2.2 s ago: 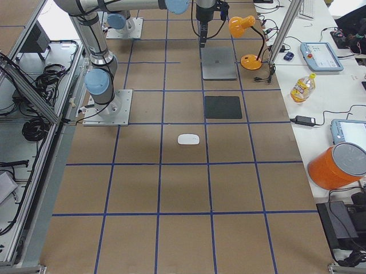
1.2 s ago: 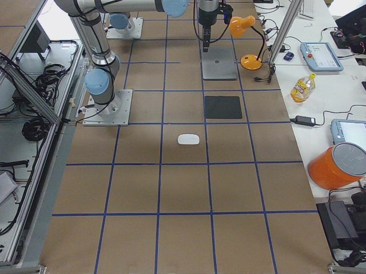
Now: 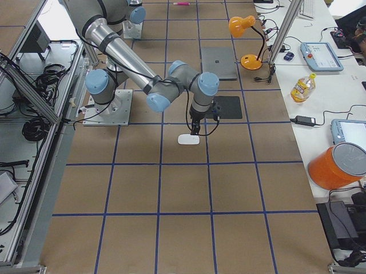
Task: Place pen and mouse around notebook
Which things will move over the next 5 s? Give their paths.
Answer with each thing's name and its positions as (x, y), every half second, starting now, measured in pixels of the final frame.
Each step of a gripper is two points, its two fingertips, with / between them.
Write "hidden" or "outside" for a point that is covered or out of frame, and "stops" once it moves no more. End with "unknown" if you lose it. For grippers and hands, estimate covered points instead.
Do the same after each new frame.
white computer mouse: (188, 139) (188, 139) (191, 137) (195, 135) (199, 132) (215, 117) (223, 107) stops
pink pen: (181, 3) (181, 3) (181, 3) (181, 2) (181, 1) hidden hidden (182, 11) (183, 26) (183, 44) (187, 52)
robot's left gripper: outside outside/(183, 2) (182, 0)/(183, 5) (183, 3)/(183, 7) (182, 4)/(182, 5) outside/(182, 0) (182, 1)/(182, 2) (183, 10)/(184, 12) (182, 28)/(185, 29) (183, 44)/(186, 44) (186, 55)/(189, 55)
robot's right gripper: (192, 120)/(192, 135) (190, 132)/(190, 147) (189, 134)/(189, 148) (189, 136)/(190, 146) (197, 131)/(198, 140) (217, 112)/(218, 120) (225, 102)/(225, 110) (224, 100)/(224, 108) (225, 100)/(225, 108) (224, 101)/(224, 109) (225, 94)/(225, 106)

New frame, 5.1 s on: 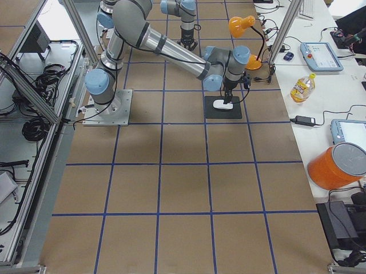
pink pen: (187, 53) (186, 58) (185, 60) stops
robot's left gripper: (186, 56)/(189, 56) (186, 59)/(188, 59) (184, 60)/(186, 60) (180, 55)/(191, 56) (187, 31)/(199, 34) outside/(193, 5) outside outside outside stops
robot's right gripper: (225, 91)/(225, 104) (221, 62)/(222, 74) (206, 34)/(207, 46) (198, 33)/(199, 45) (204, 32)/(205, 44) stops

